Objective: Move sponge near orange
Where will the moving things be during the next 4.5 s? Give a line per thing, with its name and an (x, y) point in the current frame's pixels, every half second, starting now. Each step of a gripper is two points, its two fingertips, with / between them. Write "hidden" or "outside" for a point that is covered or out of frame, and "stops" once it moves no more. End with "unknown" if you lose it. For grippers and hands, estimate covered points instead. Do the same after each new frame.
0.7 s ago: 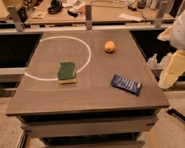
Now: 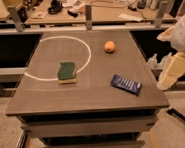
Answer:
white robot gripper with cream fingers: (158, 38)/(159, 87) (157, 49)/(158, 99) (153, 58)/(153, 110) (147, 66)/(147, 121) (143, 71)/(141, 125) (136, 76)/(132, 129) (122, 82)/(114, 132) (108, 83)/(97, 130) (104, 81)/(92, 127) (104, 80)/(92, 126)

